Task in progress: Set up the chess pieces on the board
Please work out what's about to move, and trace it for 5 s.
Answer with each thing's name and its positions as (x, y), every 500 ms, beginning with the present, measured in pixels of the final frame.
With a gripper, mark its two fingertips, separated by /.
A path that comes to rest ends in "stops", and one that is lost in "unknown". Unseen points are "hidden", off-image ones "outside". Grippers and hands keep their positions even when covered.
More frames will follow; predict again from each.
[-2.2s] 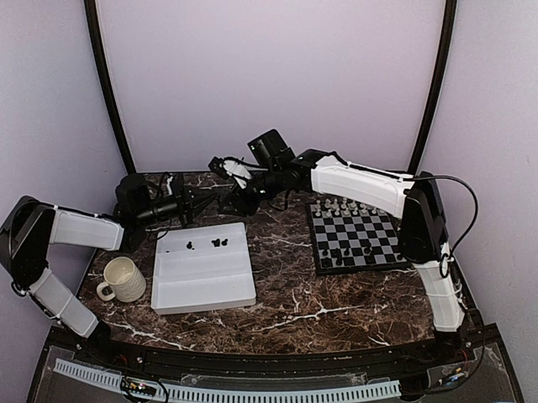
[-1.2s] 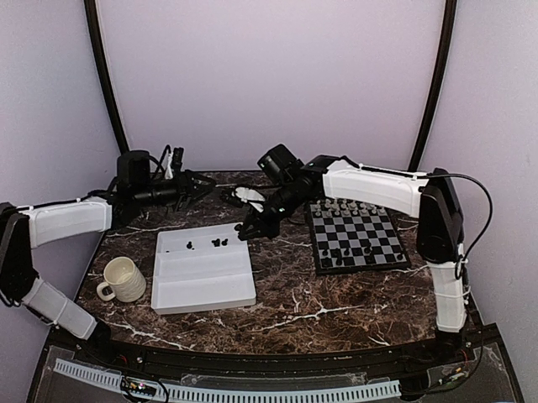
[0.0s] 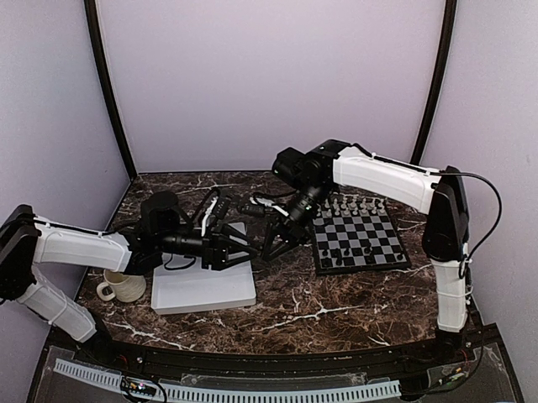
black chess piece: (259, 251) (262, 250) (264, 248) (263, 217) (264, 197) (264, 195) (264, 195) (264, 196) (265, 195) (287, 198) (350, 225)
robot's left gripper: (256, 245)/(255, 254) (260, 246)/(261, 253) (262, 246)/(262, 249) (258, 208)/(260, 208) (260, 198)/(260, 195) (261, 196)/(259, 192) (263, 200)/(261, 195) (263, 200)/(261, 195) (263, 198)/(261, 193) (264, 205)/(257, 184) (202, 160)/(228, 153)
robot's right gripper: (265, 259)/(265, 258) (265, 259)/(264, 258) (266, 258)/(265, 257) (298, 212)/(299, 203) (274, 198)/(278, 184) (267, 202)/(271, 189) (265, 200)/(267, 192) (264, 200)/(267, 192) (267, 201)/(269, 196) (281, 201)/(282, 199) (356, 229)/(356, 227)

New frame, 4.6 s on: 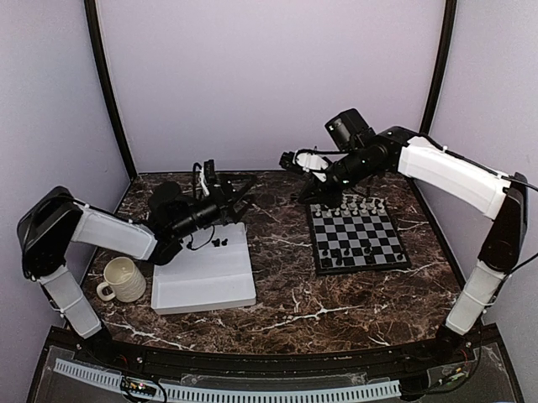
black chess piece: (297, 199) (369, 234) (395, 251) (386, 257) (383, 257) stops
robot's left gripper: (255, 196)/(256, 178) (184, 165)/(212, 162) (164, 176)/(194, 183) (166, 174)/(195, 182) (168, 175)/(197, 183) (170, 176)/(199, 184) (170, 176)/(199, 185) (172, 177)/(200, 186) (182, 193)/(202, 198) (180, 233)/(196, 234) (183, 243)/(195, 244)
robot's right gripper: (300, 201)/(301, 199) (375, 234)/(375, 232) (397, 252)/(398, 250) (392, 258)/(392, 256) (388, 257)/(388, 255) (386, 259)/(387, 253) (385, 256)/(386, 254) (384, 258)/(384, 252) (384, 219)/(386, 211) (376, 209)/(380, 202) (371, 213)/(376, 206)

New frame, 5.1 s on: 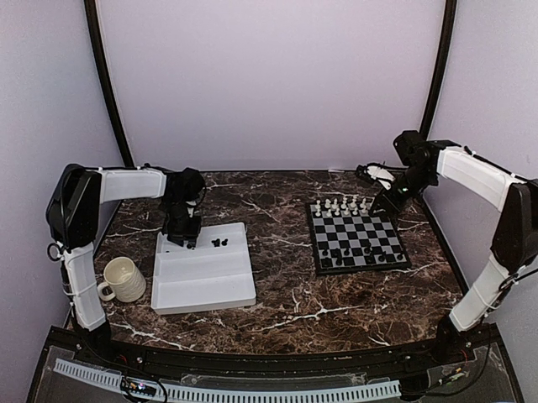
black chess pawn: (189, 245) (189, 245) (189, 245) (188, 244) (216, 232) (242, 234) (244, 233) (244, 233) (276, 222) (334, 208) (378, 232)
robot's left gripper: (183, 245)/(194, 245) (186, 248)/(194, 249) (186, 246)/(192, 247) (184, 248)/(188, 249) (215, 232)/(218, 235) (240, 235)/(243, 239) (242, 236)/(245, 239) (242, 236)/(244, 239) (238, 230)/(245, 242) (230, 226)/(240, 239) (227, 225)/(237, 237)
robot's right gripper: (370, 215)/(375, 208) (370, 215)/(374, 209) (370, 216)/(374, 209) (363, 215)/(367, 209) (295, 212)/(298, 210) (256, 225)/(257, 226) (246, 225)/(247, 228) (244, 228)/(244, 230) (247, 230)/(247, 230) (343, 202)/(343, 202) (378, 231)/(379, 230)

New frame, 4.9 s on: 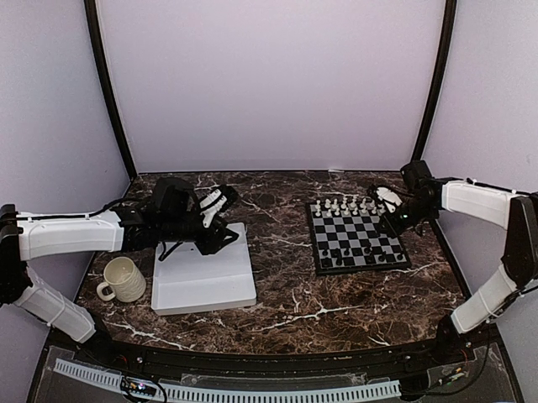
black chess pawn: (377, 231) (379, 243) (378, 248) (378, 249) (378, 249) (378, 249) (378, 249) (378, 249) hidden (378, 249) (378, 249)
black chess piece: (367, 250) (367, 250) (367, 250) (367, 250) (367, 250) (367, 250) (367, 250) (360, 251) (354, 256) (349, 258) (348, 259)
robot's left gripper: (227, 225)/(237, 237) (228, 226)/(237, 238) (228, 227)/(237, 238) (228, 228)/(238, 240) (228, 228)/(238, 240) (229, 231)/(238, 242) (229, 230)/(238, 241) (229, 232)/(239, 243) stops
robot's right gripper: (378, 229)/(379, 229) (379, 237)/(380, 236) (378, 241)/(379, 240) (377, 245)/(378, 244) (376, 247)/(379, 244) (372, 240)/(376, 236) (368, 244)/(371, 242) (368, 231)/(369, 229) (355, 255)/(355, 254) (351, 257)/(351, 256) (349, 258)/(350, 255)

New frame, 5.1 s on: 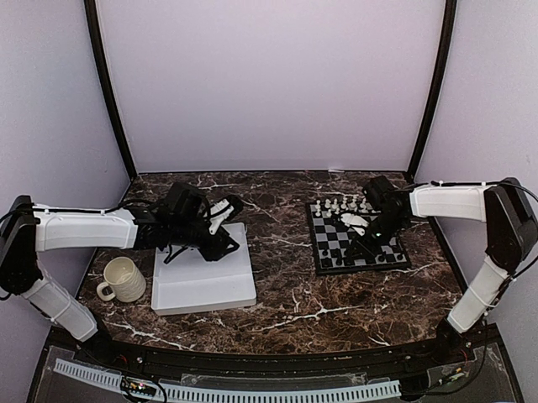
black chess pawn: hidden (224, 242) (224, 242) (224, 242) (224, 242) (226, 238) (237, 231) (254, 236) (257, 235) (257, 235) (308, 230)
robot's left gripper: (228, 236)/(238, 247) (213, 223)/(225, 230) (213, 232)/(221, 234) (221, 241)/(229, 242) (221, 244)/(226, 245) (218, 238)/(222, 240) (238, 236)/(241, 239) (250, 235)/(252, 239) (253, 235)/(255, 239) (253, 235)/(255, 239) (241, 222)/(250, 236)
robot's right gripper: (348, 258)/(350, 255) (352, 246)/(356, 240) (356, 244)/(360, 237) (358, 249)/(361, 243) (358, 249)/(361, 243) (351, 234)/(355, 228) (299, 209)/(302, 206) (264, 230)/(265, 233) (258, 235)/(259, 237) (257, 234)/(257, 235) (311, 226)/(312, 226)

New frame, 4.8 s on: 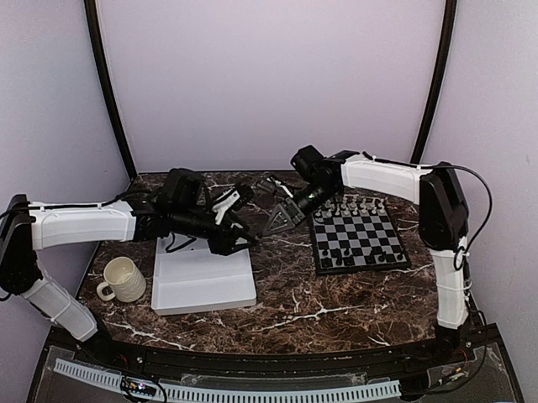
black chess pawn: (260, 235) (365, 225) (388, 237) (391, 245) (387, 248) stops
robot's left gripper: (249, 229)/(255, 243) (238, 219)/(248, 233) (238, 221)/(248, 235) (239, 224)/(249, 238) (239, 223)/(249, 236) (239, 225)/(249, 238) (204, 215)/(219, 220) (206, 237)/(221, 233) (210, 243)/(221, 237) (212, 243)/(218, 240) (212, 243)/(217, 241)
robot's right gripper: (265, 233)/(266, 233) (364, 225)/(365, 224) (393, 239)/(394, 238) (393, 243)/(394, 242) (389, 247)/(391, 246) (387, 249)/(391, 247) (390, 224)/(397, 220) (386, 227)/(392, 223) (382, 235)/(388, 231) (380, 239)/(385, 235) (379, 239)/(384, 235)

